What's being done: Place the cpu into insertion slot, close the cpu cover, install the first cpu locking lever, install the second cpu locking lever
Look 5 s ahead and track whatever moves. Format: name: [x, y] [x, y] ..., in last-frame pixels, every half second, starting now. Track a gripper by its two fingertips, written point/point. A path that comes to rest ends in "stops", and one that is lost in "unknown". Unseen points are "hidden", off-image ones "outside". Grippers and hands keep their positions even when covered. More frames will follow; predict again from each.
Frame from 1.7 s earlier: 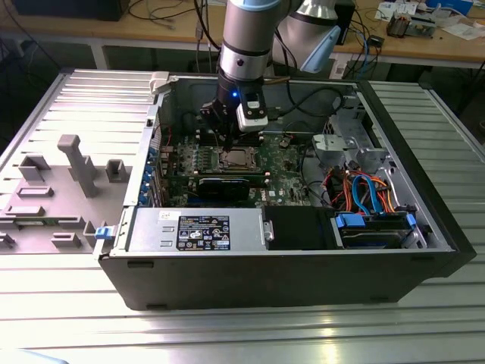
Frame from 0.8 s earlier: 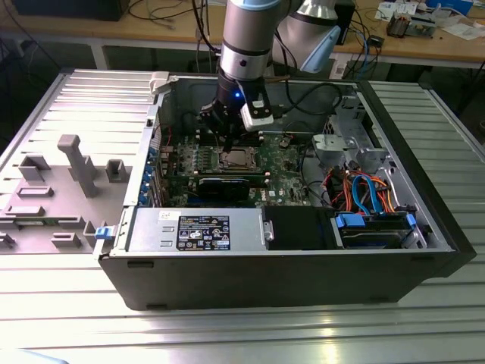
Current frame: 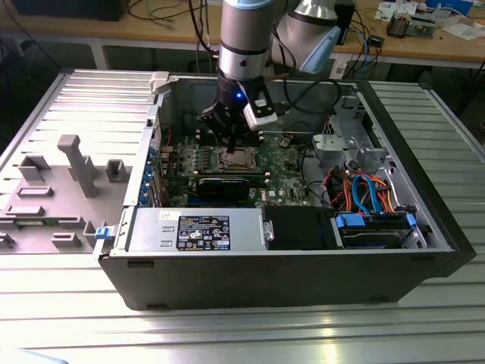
gripper: [232, 151]/[232, 151] [235, 151]/[235, 151] [233, 149]/[233, 149] [230, 145]/[229, 145] [222, 144]/[222, 144] [215, 141]/[215, 141] [213, 138]/[212, 138] [209, 134]/[209, 134] [207, 131]/[206, 131] stops

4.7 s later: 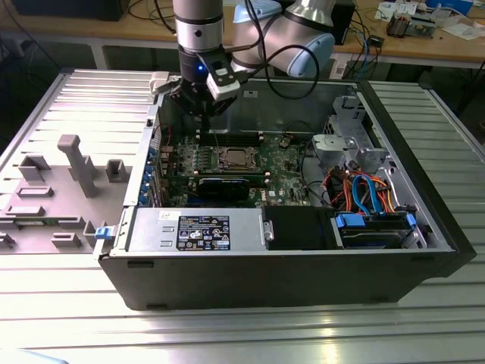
metal cpu locking lever: [216, 139] [217, 138] [218, 138] [219, 137] [222, 137] [227, 138] [233, 140] stops
gripper: [207, 130]/[206, 130] [208, 128]/[207, 128] [214, 127]/[213, 127] [216, 128]/[216, 128] [217, 128]/[217, 128] [219, 128]/[218, 128] [219, 130]/[218, 130] [220, 134]/[219, 134] [224, 137]/[223, 137] [224, 139]/[224, 139] [224, 141]/[223, 141]

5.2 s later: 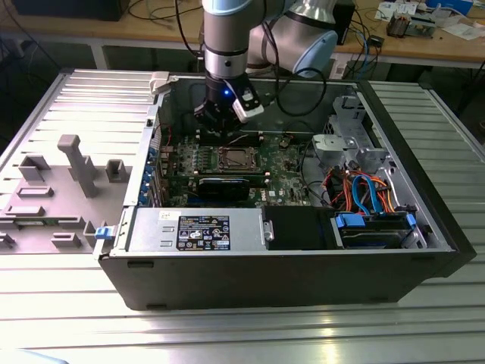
gripper: [224, 143]/[224, 143] [229, 144]/[229, 144] [234, 146]/[234, 146] [237, 146]/[237, 146] [241, 146]/[241, 146] [242, 144]/[241, 144] [242, 140]/[242, 140] [243, 148]/[243, 148] [243, 153]/[243, 153] stops

